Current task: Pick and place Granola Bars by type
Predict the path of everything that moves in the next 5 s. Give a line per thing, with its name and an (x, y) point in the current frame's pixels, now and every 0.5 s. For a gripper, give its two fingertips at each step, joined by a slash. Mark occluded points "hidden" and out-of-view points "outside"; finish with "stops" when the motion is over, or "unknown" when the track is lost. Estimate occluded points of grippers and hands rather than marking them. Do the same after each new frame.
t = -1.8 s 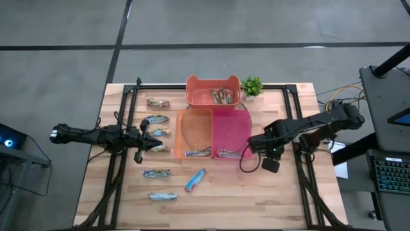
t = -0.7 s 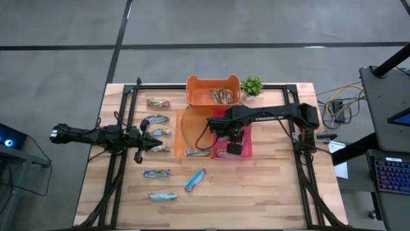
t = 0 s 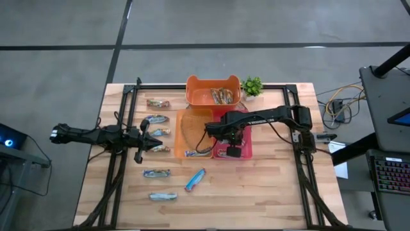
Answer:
robot's right gripper: (237, 142)/(237, 141) (236, 144)/(236, 144) (236, 145)/(236, 144) (235, 146)/(235, 142) (235, 144)/(236, 137) (233, 139)/(234, 131) (236, 135)/(235, 126) (235, 143)/(230, 129) (226, 161)/(217, 146) (211, 171)/(202, 156) (203, 188)/(193, 175)

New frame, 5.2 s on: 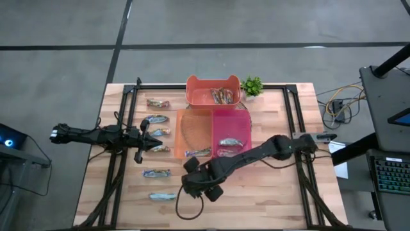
robot's right gripper: (203, 188)/(192, 175) (202, 182)/(192, 170) (203, 179)/(194, 167) (203, 178)/(198, 172) (203, 174)/(203, 174) (213, 174)/(212, 173) (220, 179)/(220, 179) (232, 178)/(232, 178) (243, 158)/(243, 158) (237, 145)/(237, 145) (235, 134)/(235, 134)

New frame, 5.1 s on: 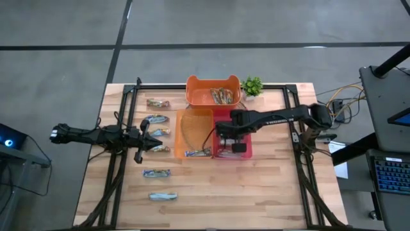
robot's right gripper: (234, 132)/(234, 132) (235, 131)/(235, 131) (234, 133)/(234, 133) (233, 134)/(233, 131) (232, 136)/(232, 132) (232, 136)/(232, 130) (226, 151)/(227, 140) (209, 175)/(209, 158) (208, 175)/(208, 157) (224, 159)/(225, 142) (243, 160)/(240, 143)

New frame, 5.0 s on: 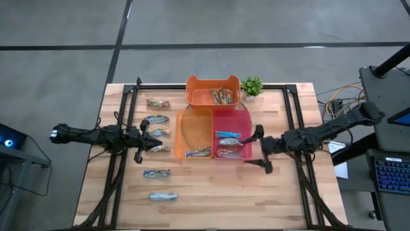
robot's right gripper: (243, 160)/(240, 143) (252, 163)/(247, 146) (254, 158)/(250, 142) (255, 153)/(253, 137) (257, 151)/(255, 136) (256, 152)/(254, 137) (256, 152)/(254, 137) (256, 152)/(254, 137) (256, 152)/(254, 137) (257, 151)/(255, 136) (261, 148)/(259, 132)

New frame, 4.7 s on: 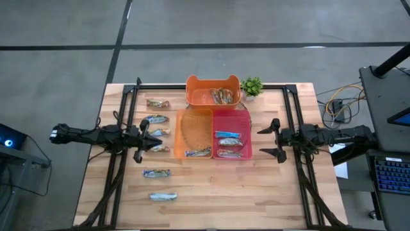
robot's left gripper: (162, 142)/(162, 143) (160, 135)/(159, 142) (154, 125)/(154, 133) (153, 121)/(154, 129) (162, 124)/(162, 133) (170, 123)/(170, 131) (172, 123)/(172, 130) (167, 104)/(166, 112) (164, 93)/(163, 100) (161, 88)/(161, 94) (162, 92)/(162, 98)

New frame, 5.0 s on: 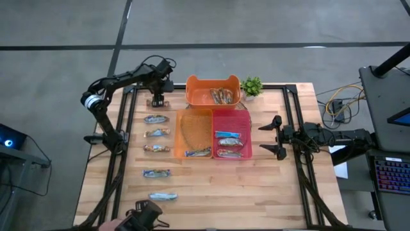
brown and green granola bar: (158, 103) (158, 103) (158, 103) (155, 102) (153, 101) (151, 99) (152, 112) (169, 116) (192, 116) (209, 119) (217, 122)
robot's left gripper: (162, 92)/(162, 98) (163, 97)/(162, 103) (164, 102)/(164, 107) (165, 104)/(165, 105) (163, 99)/(163, 99) (157, 100)/(157, 100) (160, 113)/(160, 113) (177, 118)/(177, 118) (202, 118)/(202, 118) (217, 121)/(217, 121) (222, 123)/(222, 123)

